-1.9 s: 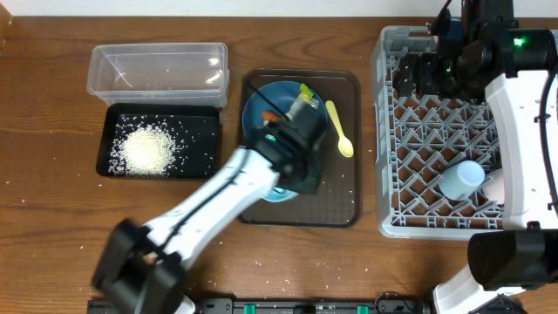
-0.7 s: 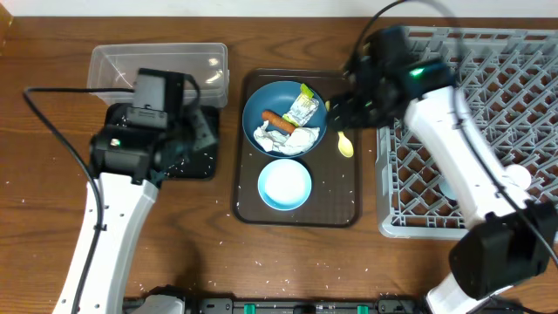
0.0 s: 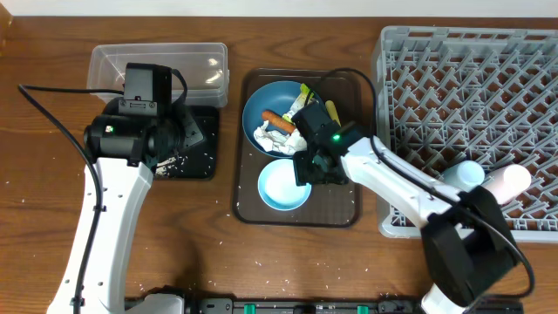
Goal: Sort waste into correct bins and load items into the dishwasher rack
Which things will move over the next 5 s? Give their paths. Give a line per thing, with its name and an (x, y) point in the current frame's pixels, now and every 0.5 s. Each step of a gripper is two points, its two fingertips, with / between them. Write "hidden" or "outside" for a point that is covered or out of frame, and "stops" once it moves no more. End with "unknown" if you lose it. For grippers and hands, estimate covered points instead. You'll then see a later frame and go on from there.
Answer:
light blue bowl: (284, 184) (312, 154) (340, 124) (417, 56) (458, 33) (452, 47) (444, 55) (432, 71) (425, 76) stops
robot's left gripper: (171, 139)/(193, 128) (168, 141)/(190, 130) (161, 145)/(196, 127) stops
robot's right gripper: (297, 176)/(318, 175) (308, 184)/(308, 184) (333, 148)/(333, 148) (473, 58)/(473, 58) (484, 40)/(484, 40) (472, 50)/(472, 50) (459, 53)/(459, 52) (407, 62)/(430, 54) (381, 61)/(411, 50) (298, 120)/(334, 102) (290, 114)/(326, 101)

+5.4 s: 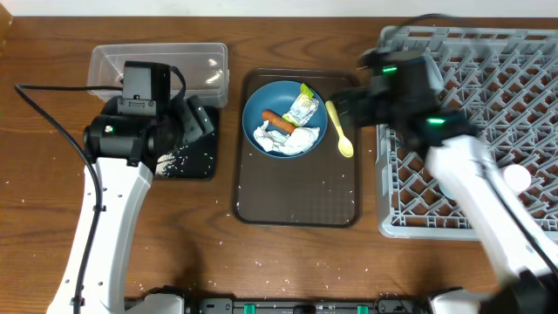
small crumpled white napkin: (269, 138) hidden hidden hidden hidden (276, 141) (276, 141) (276, 141) (268, 115) (228, 80) (185, 86)
large crumpled white napkin: (300, 140) (300, 140) (301, 140) (301, 140) (303, 138) (303, 137) (303, 137) (303, 136) (305, 133) stops
robot's left gripper: (163, 136)/(201, 116) (242, 122)/(277, 115) (260, 135)/(294, 132) (274, 137)/(283, 137) (278, 135)/(279, 135) (258, 101)/(272, 100) (261, 129)/(282, 133) (270, 142)/(274, 143) (263, 112)/(264, 112) (191, 59)/(194, 58) (170, 72)/(200, 65)
robot's right gripper: (335, 97)/(374, 93) (436, 76)/(480, 89) (435, 78)/(480, 91) (435, 79)/(479, 92) stops

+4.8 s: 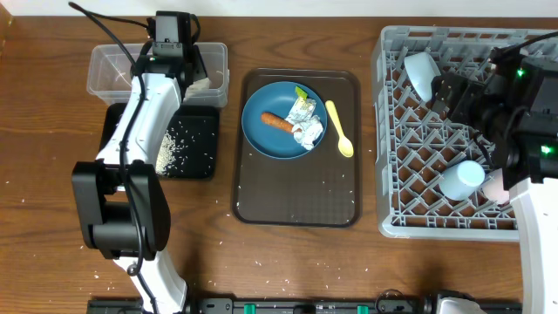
large crumpled white napkin: (308, 132) (308, 132) hidden hidden hidden hidden hidden hidden hidden (207, 80) (207, 80)
robot's left gripper: (162, 70)/(189, 62) (227, 92)/(258, 93) (287, 121)/(315, 135) (295, 123)/(316, 134) (295, 132)/(314, 142) (305, 134)/(306, 134) (246, 60)/(247, 60) (177, 64)/(206, 58) (221, 64)/(254, 65) (280, 102)/(309, 114) (289, 110)/(311, 120)

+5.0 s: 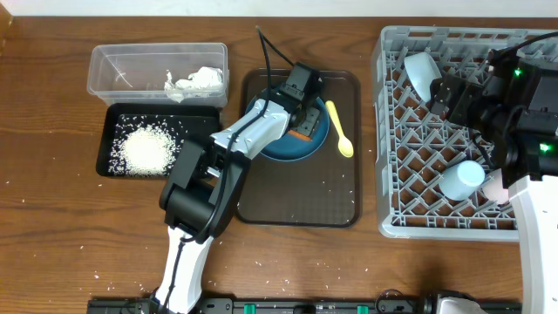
orange carrot: (286, 127) (286, 127) (283, 133) (282, 135) (282, 135) (282, 135) (283, 134) (284, 133) (245, 116) (204, 106) (156, 121)
robot's left gripper: (289, 110)/(311, 120) (298, 116)/(299, 116) (242, 44)/(243, 44) (172, 58)/(197, 55) (190, 60)/(227, 59) (247, 122)/(278, 110) (255, 129)/(282, 115) (265, 127)/(279, 120) (268, 107)/(279, 103) (166, 87)/(178, 79) (127, 126)/(136, 117)

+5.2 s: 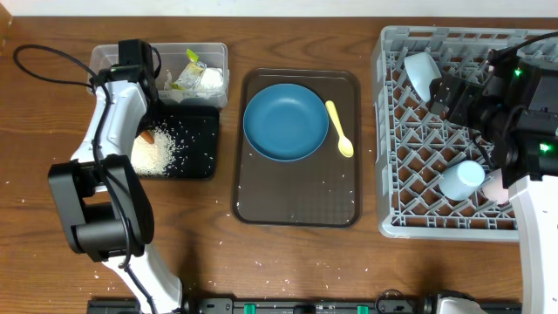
dark blue plate: (286, 122) (286, 122) (286, 122) (286, 122) (286, 122) (286, 122) (286, 122) (286, 121) (337, 76) (473, 26) (535, 40)
robot's left gripper: (127, 129)/(138, 119) (126, 131)/(140, 118) (135, 112)/(159, 101) (203, 93)/(232, 92) (197, 95)/(227, 90) (133, 106)/(168, 88) (125, 109)/(161, 88) stops
robot's right gripper: (431, 84)/(475, 97) (431, 84)/(475, 97) (431, 84)/(475, 97) (419, 75)/(461, 85) (334, 74)/(374, 74) (312, 109)/(332, 111) (317, 127)/(329, 129) (323, 126)/(323, 126) (374, 68)/(374, 68) (539, 48)/(539, 48) outside

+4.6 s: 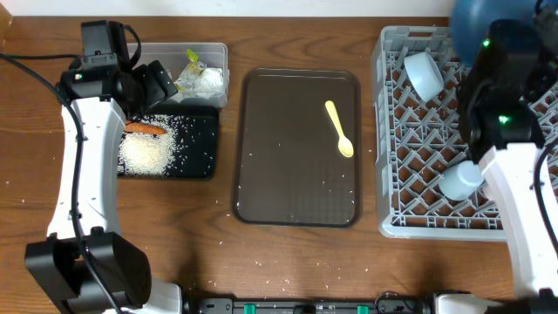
light blue bowl: (424, 76) (424, 76) (424, 76) (424, 76) (424, 76) (424, 76) (420, 79) (414, 85) stops
dark blue plate: (507, 19) (542, 45) (545, 54) (539, 51) (540, 56) (529, 61) (501, 72) (482, 87) (478, 93) stops
robot's right gripper: outside outside outside outside outside (546, 39)/(547, 39) (470, 35)/(496, 24) (465, 33)/(501, 23) (378, 46)/(418, 35) (316, 110)/(346, 102) (322, 133)/(343, 128)

